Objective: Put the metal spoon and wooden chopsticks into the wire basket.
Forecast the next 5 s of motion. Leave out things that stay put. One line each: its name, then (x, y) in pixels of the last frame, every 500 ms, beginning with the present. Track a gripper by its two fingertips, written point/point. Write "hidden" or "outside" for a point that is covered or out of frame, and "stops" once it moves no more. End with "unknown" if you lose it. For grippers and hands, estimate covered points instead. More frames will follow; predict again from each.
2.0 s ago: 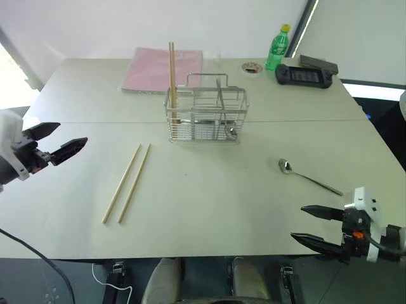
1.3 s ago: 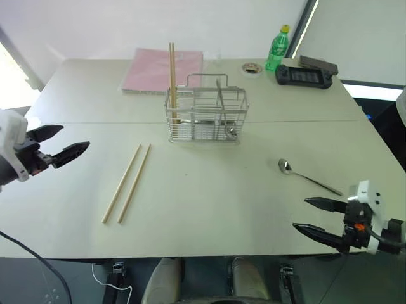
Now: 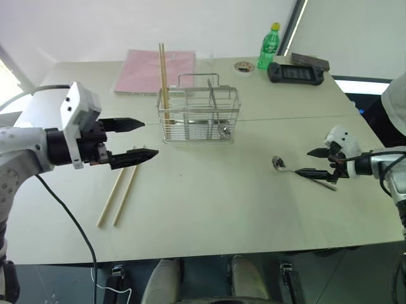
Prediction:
metal spoon: (301, 174) (301, 174) (299, 173) (294, 160) (265, 95) (230, 53) (223, 84) (211, 104) (211, 104) (218, 105) (216, 105)
left gripper: (145, 124)/(159, 151) (148, 126)/(162, 155) (148, 125)/(162, 155) (150, 124)/(162, 155) (147, 112)/(161, 142) (142, 101)/(158, 130) (141, 92)/(157, 122) (133, 85)/(152, 113) (75, 117)/(104, 124) (115, 155)/(125, 155) (126, 147)/(135, 145)
right gripper: (306, 154)/(294, 172) (292, 162)/(282, 181) (287, 167)/(285, 168) (285, 152)/(284, 154) (267, 84)/(266, 87) (235, 43)/(232, 46) (238, 64)/(225, 70) (255, 68)/(237, 78) (261, 136)/(255, 163) (244, 154)/(235, 182) (248, 149)/(236, 175)

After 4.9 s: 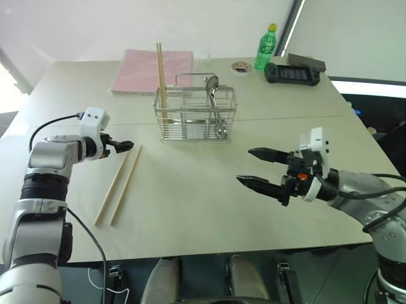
wooden chopstick: (113, 186) (115, 185) (108, 184) (95, 76) (122, 65) (160, 84) (182, 100) (183, 101) stops
wooden chopstick: (126, 185) (128, 184) (128, 184) (129, 183) (128, 184) (127, 184) (127, 184) (126, 184) (128, 184) (134, 145) (155, 60)
left gripper: (125, 146)/(134, 144) (129, 150)/(138, 149) (130, 150)/(133, 150) (88, 30)/(91, 30) (99, 0)/(111, 0) (125, 0)/(149, 0) (118, 23)/(147, 25) (133, 120)/(147, 124) (142, 153)/(150, 155) (140, 121)/(143, 122) (148, 23)/(151, 23)
right gripper: (247, 151)/(236, 177) (251, 144)/(238, 168) (253, 139)/(239, 160) (254, 139)/(240, 160) (258, 138)/(242, 158) (262, 136)/(246, 155) (262, 135)/(246, 154) stops

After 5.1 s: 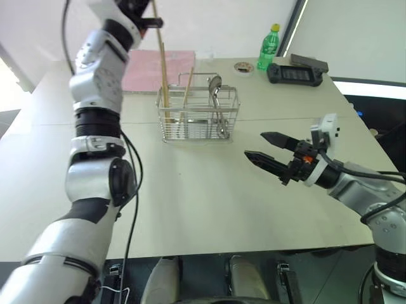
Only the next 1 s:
wooden chopstick: (160, 42) (175, 61) (179, 85)
left gripper: (150, 0)/(154, 0) (142, 25)/(153, 33) (113, 56)/(134, 74)

